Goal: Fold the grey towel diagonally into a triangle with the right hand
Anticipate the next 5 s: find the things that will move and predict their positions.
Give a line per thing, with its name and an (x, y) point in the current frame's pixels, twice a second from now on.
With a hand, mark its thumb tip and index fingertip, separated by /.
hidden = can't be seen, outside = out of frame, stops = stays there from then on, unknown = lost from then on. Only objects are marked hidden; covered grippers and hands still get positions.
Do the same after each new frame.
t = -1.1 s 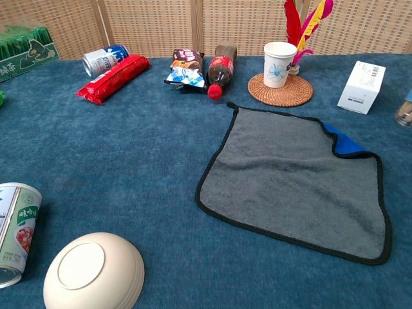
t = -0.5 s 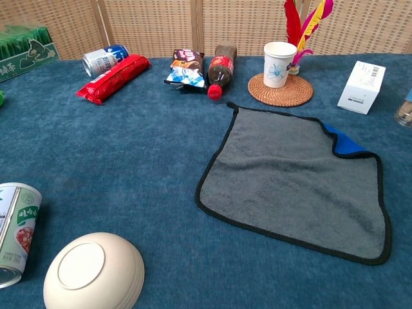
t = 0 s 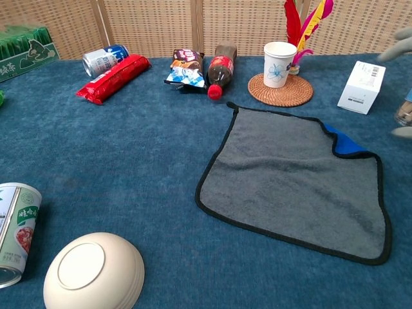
grey and blue towel: (298, 180) (298, 180) (298, 180) (298, 180) (299, 180) (299, 179) (300, 176) (300, 176) (298, 178) (292, 182) (284, 184)
right robot hand: (393, 132)/(379, 59) (341, 144)/(331, 90) (339, 156)/(330, 108) (345, 158)/(335, 112) (350, 157)/(341, 113) (352, 153)/(349, 126) (354, 141)/(352, 130) (353, 142)/(355, 136) (329, 144)/(331, 138) (299, 150)/(300, 144) (267, 164)/(268, 158)

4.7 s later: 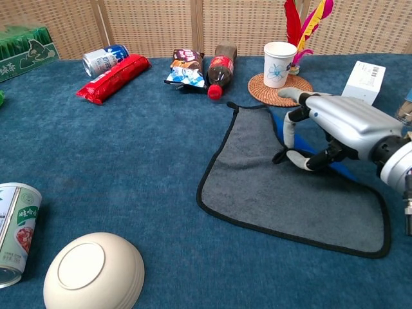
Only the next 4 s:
grey and blue towel: (289, 183) (281, 184) (274, 185) (272, 186) (271, 188) (270, 190) stops
right robot hand: (288, 153)/(289, 147) (253, 171)/(254, 164) (227, 182)/(229, 176) (220, 185)/(221, 179) (214, 185)/(216, 179) (212, 188)/(214, 182) (207, 207)/(198, 167) (210, 185)/(199, 136) (283, 116)/(280, 36)

